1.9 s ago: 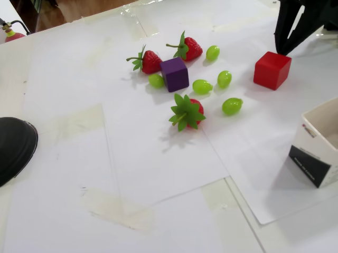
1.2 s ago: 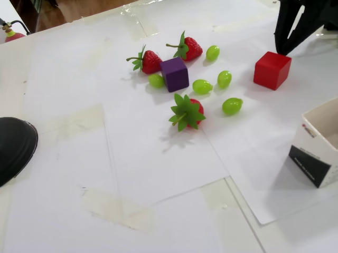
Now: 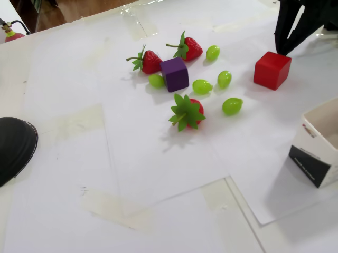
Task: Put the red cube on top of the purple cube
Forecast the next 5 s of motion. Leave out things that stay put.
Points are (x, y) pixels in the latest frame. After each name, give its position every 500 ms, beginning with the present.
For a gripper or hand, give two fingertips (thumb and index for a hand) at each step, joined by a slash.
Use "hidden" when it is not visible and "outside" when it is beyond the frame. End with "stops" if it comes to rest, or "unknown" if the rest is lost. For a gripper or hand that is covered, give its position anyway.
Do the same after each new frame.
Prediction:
black robot gripper: (278, 53)/(283, 55) (276, 53)/(280, 55) (276, 53)/(280, 55) outside (294, 13)/(298, 18) (281, 35)/(299, 39) (263, 49)/(296, 61) (251, 62)/(292, 79) (244, 67)/(283, 85) (249, 72)/(280, 85) (251, 73)/(279, 84)

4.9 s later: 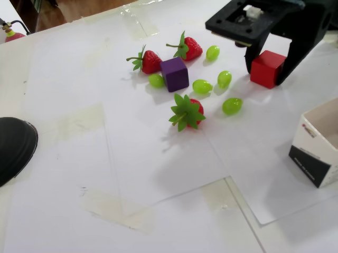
red cube: (268, 69) (274, 68) (272, 52) (228, 24) (182, 22) (176, 38) (173, 43) (171, 48) (169, 52) stops
black robot gripper: (250, 73)/(278, 85) (257, 72)/(284, 83) (255, 55)/(283, 66) (212, 27)/(237, 42) (169, 23)/(190, 40) (166, 38)/(183, 56) (164, 41)/(180, 60) (162, 45)/(177, 64) (160, 47)/(174, 68) stops

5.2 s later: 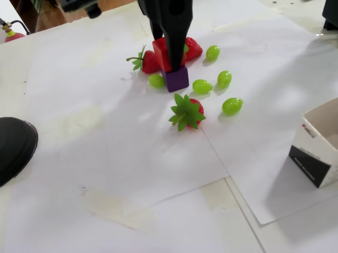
red cube: (169, 53) (169, 53) (169, 53) (169, 53) (169, 53) (169, 53) (169, 53) (198, 53) (235, 52) (175, 59) (182, 73)
purple cube: (175, 75) (175, 75) (175, 75) (175, 75) (175, 75) (175, 75) (175, 75) (204, 74) (264, 74) (268, 75) (268, 75)
green grape: (157, 81) (157, 81) (157, 81) (157, 81) (157, 81) (157, 81) (157, 81) (157, 82) (159, 86) (167, 94) (171, 99)
black robot gripper: (160, 48)/(176, 71) (160, 45)/(180, 74) (153, 17)/(171, 50) outside outside (276, 24)/(278, 28) (273, 33)/(274, 37) (272, 33)/(273, 37) (272, 33)/(274, 37) (271, 34)/(272, 38) (268, 36)/(270, 40)
human hand: outside outside outside outside outside outside outside (212, 75)/(191, 47) (250, 76)/(224, 51) (176, 71)/(163, 42) outside

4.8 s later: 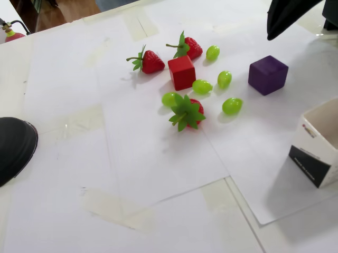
red cube: (182, 73) (182, 73) (182, 73) (182, 73) (182, 73) (183, 74) (183, 76) (183, 76) (182, 70) (181, 56) (204, 30)
black robot gripper: (268, 36)/(270, 40) outside outside outside outside (175, 47)/(186, 63) (181, 66)/(192, 88) (179, 69)/(189, 89) (179, 64)/(189, 84) (178, 51)/(188, 71) (196, 28)/(214, 45)

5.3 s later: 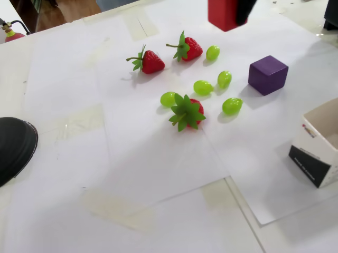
red cube: (228, 10) (268, 20) (275, 41) (273, 48) (271, 55) (270, 56) stops
black robot gripper: (215, 11)/(240, 25) (253, 20)/(280, 35) (258, 41)/(287, 57) (256, 47)/(285, 63) (254, 53)/(283, 70) (253, 55)/(282, 72) (249, 54)/(283, 79) (249, 53)/(283, 81) outside outside outside

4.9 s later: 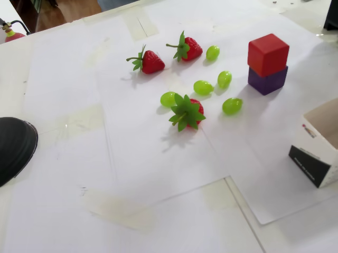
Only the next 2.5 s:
black robot gripper: outside outside (264, 28)/(266, 31) (253, 42)/(257, 45) (254, 42)/(257, 45) (259, 45)/(263, 48)

